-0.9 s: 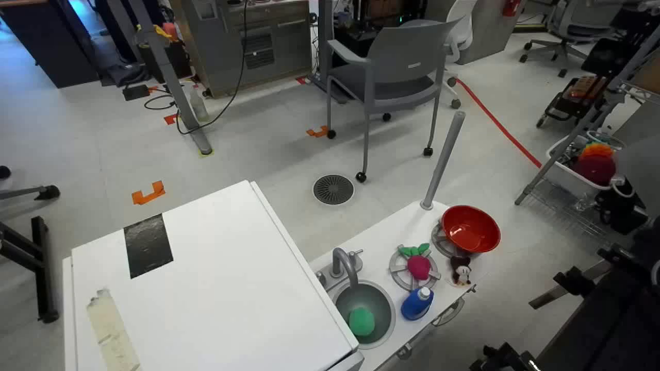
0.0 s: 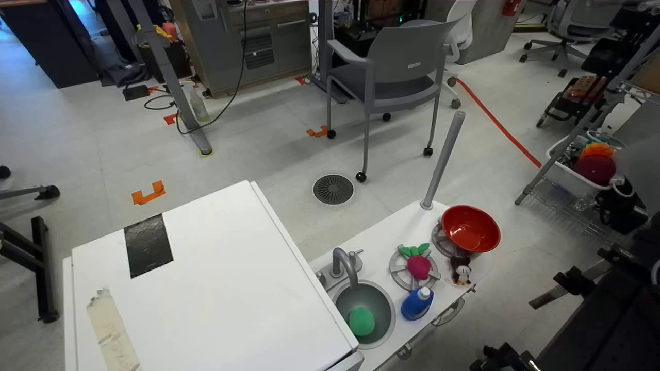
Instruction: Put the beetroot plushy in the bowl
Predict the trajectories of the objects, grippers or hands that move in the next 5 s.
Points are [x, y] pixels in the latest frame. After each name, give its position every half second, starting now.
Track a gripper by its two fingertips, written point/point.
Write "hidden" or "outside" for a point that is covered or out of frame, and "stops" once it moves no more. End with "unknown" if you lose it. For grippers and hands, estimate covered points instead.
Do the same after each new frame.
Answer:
gripper: outside [629, 163]/[574, 188] [563, 173]/[509, 184] [501, 229]/[454, 231] [469, 266]/[429, 266] [467, 263]/[428, 262] [456, 256]/[418, 254] [435, 251]/[401, 251] [427, 257]/[398, 261] [423, 258]/[411, 260] [408, 242]/[405, 243]

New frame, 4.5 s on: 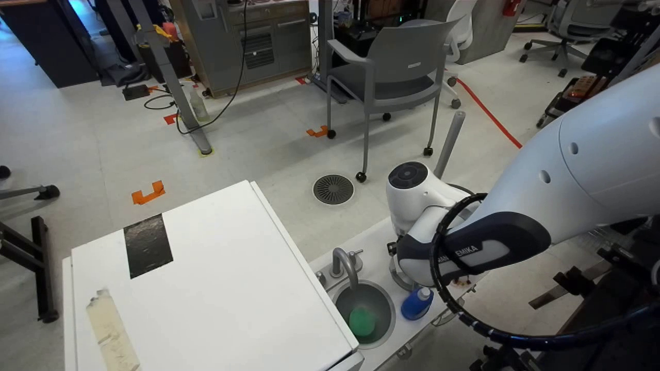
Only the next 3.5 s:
gripper: [422, 258]/[412, 260] [408, 241]/[404, 242] [423, 234]/[420, 235] [469, 210]/[464, 211] [477, 220]/[473, 220] [467, 222]/[463, 223] [472, 220]/[454, 224] [487, 224]/[454, 232]

